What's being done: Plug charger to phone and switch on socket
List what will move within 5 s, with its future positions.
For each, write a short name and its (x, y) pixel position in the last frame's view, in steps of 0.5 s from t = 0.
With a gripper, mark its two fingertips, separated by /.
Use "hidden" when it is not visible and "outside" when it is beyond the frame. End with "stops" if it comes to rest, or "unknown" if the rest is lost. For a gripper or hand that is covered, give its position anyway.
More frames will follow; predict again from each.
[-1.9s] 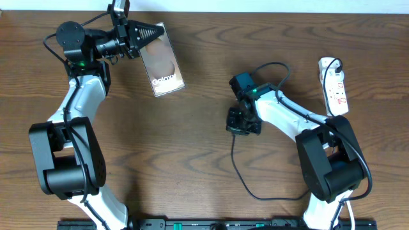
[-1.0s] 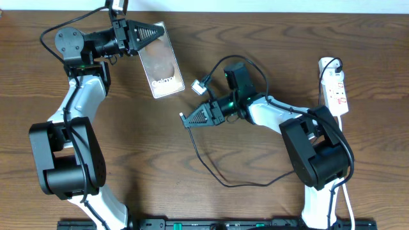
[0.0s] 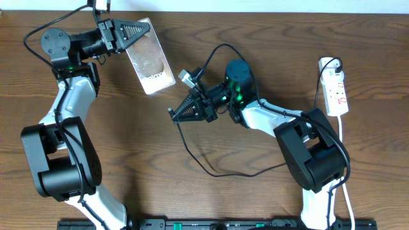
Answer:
Galaxy smartphone: (149, 57) (155, 58) (156, 59) (155, 60) (155, 61) (154, 60) (154, 58) (154, 59) (148, 61) (139, 63) (135, 63)
black charger cable: (256, 134) (254, 131) (253, 130) (252, 129) (251, 127) (251, 127) (251, 126) (251, 126) (249, 126) (245, 125) (243, 125)
robot's left gripper: (149, 27)/(149, 27) (155, 29)/(155, 29) (157, 31)/(157, 31) (157, 32)/(157, 32) (158, 33)/(158, 33) (157, 33)/(157, 32) (156, 31)/(156, 31) (156, 31)/(156, 31) (156, 36)/(156, 36) (136, 34)/(136, 34) (136, 35)/(136, 35)
robot's right gripper: (174, 119)/(174, 119) (171, 114)/(171, 114) (168, 106)/(168, 106) (168, 106)/(168, 106) (169, 104)/(169, 104) (168, 102)/(168, 102) (167, 98)/(167, 98) (167, 96)/(167, 96) (166, 92)/(167, 88) (166, 95)/(168, 88) (182, 98)/(196, 103)

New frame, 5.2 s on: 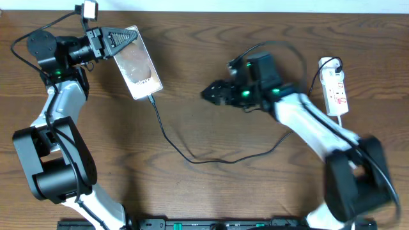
Galaxy smartphone: (135, 63) (147, 78) (155, 90) (157, 97) (157, 102) (157, 104) (157, 106) (157, 108) (157, 111) (158, 114) (160, 116)
black charger cable: (243, 125) (250, 133) (256, 139) (260, 141) (261, 141) (261, 142) (261, 143) (261, 144) (262, 146) (265, 148) (267, 149)
robot's left gripper: (137, 35)/(137, 35) (150, 56)/(150, 55) (153, 69)/(152, 68) (151, 79)/(151, 78) (148, 88)/(148, 87) (148, 90)/(148, 89) (147, 92)/(149, 84) (146, 96)/(149, 83) (144, 103)/(150, 85) (145, 109)/(152, 91) (146, 115)/(153, 96)
robot's right gripper: (202, 95)/(222, 98) (225, 90)/(252, 90) stops

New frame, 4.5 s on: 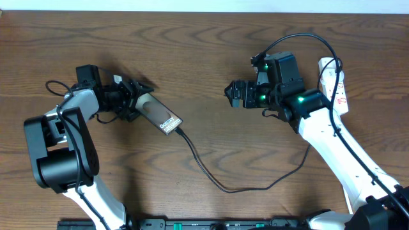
robot's left gripper: (145, 109)/(152, 91) (146, 115)/(153, 96) (146, 121)/(154, 101) (146, 124)/(154, 104) (134, 130)/(148, 112) (112, 116)/(137, 110) (127, 101)/(155, 104) stops
robot's right gripper: (226, 91)/(254, 91) (226, 91)/(254, 91) (226, 91)/(254, 91) (226, 91)/(254, 91) (227, 93)/(255, 93) (227, 93)/(255, 93) (227, 101)/(254, 101) (293, 65)/(326, 69) (377, 75)/(408, 90) (356, 81)/(379, 91) (332, 81)/(353, 85)

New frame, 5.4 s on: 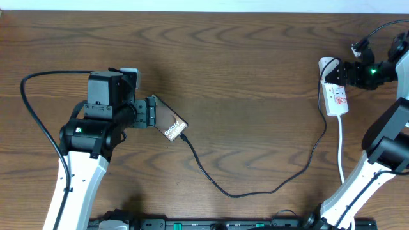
robot's right gripper: (327, 79)/(348, 82) (328, 76)/(349, 78) (320, 82)/(340, 85) (319, 82)/(339, 85) (319, 81)/(339, 85) (322, 79)/(344, 82) (320, 78)/(341, 81) (318, 78)/(339, 82) (320, 77)/(342, 81) (318, 77)/(341, 81) (316, 79)/(338, 82)

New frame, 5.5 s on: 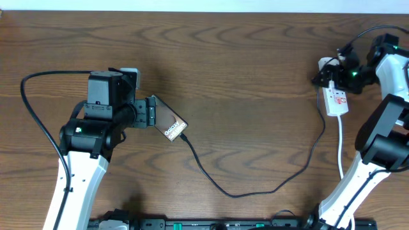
robot's left gripper: (127, 101)/(155, 104) (127, 101)/(155, 104) (127, 101)/(155, 104) (127, 101)/(155, 104) (127, 101)/(155, 104) (127, 101)/(155, 104) (126, 101)/(155, 104) (114, 115)/(146, 119) (118, 120)/(149, 126) (113, 128)/(142, 130) (106, 130)/(134, 130)
robot's right gripper: (311, 82)/(332, 88) (304, 83)/(323, 89) (306, 84)/(326, 91) (337, 77)/(364, 86) (356, 64)/(391, 72) stops

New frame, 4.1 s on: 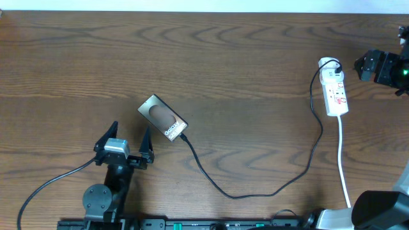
robot's left gripper: (119, 121)/(149, 127) (110, 130)/(138, 130) (106, 130)/(134, 130) stops
robot's right gripper: (357, 64)/(392, 72) (357, 64)/(392, 72) (357, 64)/(392, 72) (357, 64)/(392, 72) (330, 54)/(371, 48) (312, 119)/(351, 119) (313, 129)/(348, 134) (304, 129)/(339, 132) stops

